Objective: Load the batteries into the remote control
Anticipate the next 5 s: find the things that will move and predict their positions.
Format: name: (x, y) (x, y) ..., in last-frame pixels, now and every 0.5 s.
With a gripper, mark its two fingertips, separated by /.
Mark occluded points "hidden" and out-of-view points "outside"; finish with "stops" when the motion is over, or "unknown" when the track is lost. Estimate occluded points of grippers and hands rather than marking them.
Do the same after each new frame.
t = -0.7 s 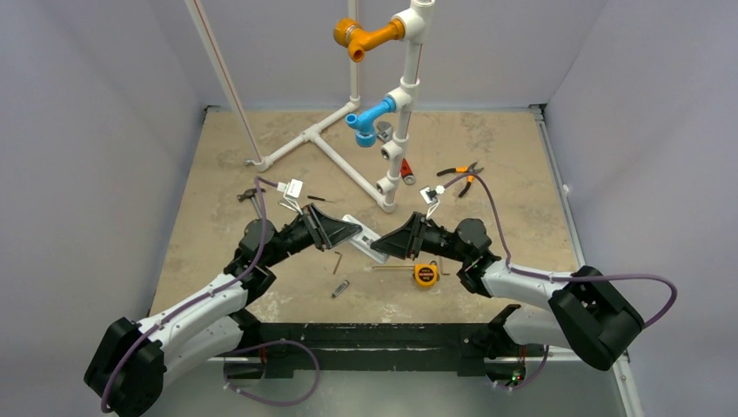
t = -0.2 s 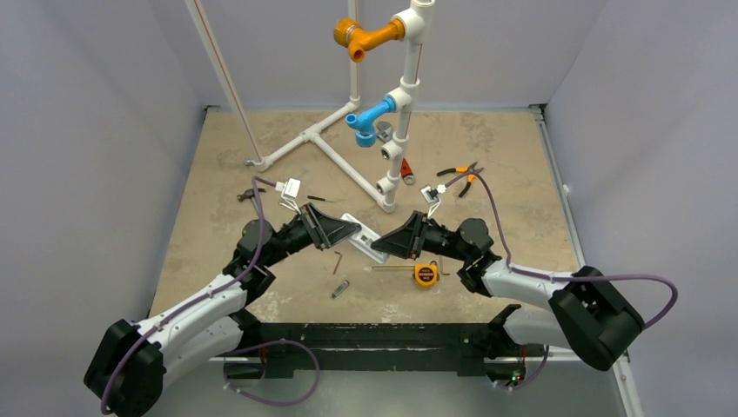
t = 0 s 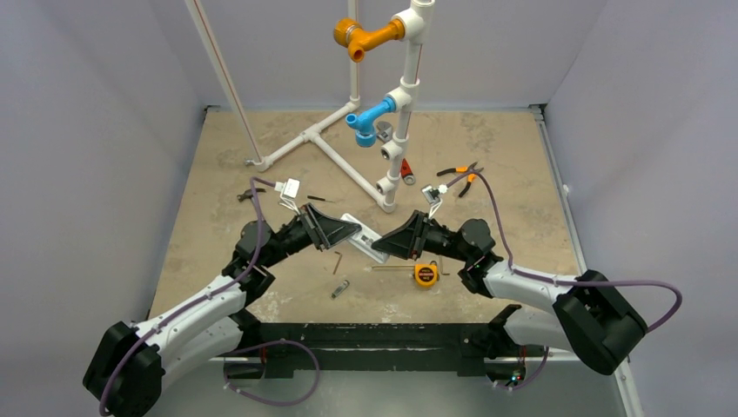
white remote control: (366, 238) (365, 234) (366, 234) (367, 235) (367, 235) (407, 238) (449, 242) (443, 245) stops
robot's left gripper: (358, 224)/(359, 224) (358, 219)/(358, 219) (359, 220)/(359, 220) (360, 221)/(361, 221) (359, 222)/(363, 222) (350, 215)/(360, 216) (351, 217)/(363, 217) (352, 217)/(363, 217) (352, 218)/(363, 218) (352, 219)/(363, 219) (324, 221)/(346, 220)
robot's right gripper: (373, 245)/(374, 244) (374, 244)/(374, 242) (373, 244)/(373, 242) (372, 243)/(372, 243) (374, 242)/(375, 241) (409, 243)/(412, 242) (447, 247)/(451, 246) (449, 249)/(454, 248) (440, 262)/(449, 258) (432, 257)/(447, 252) (428, 234)/(444, 232)

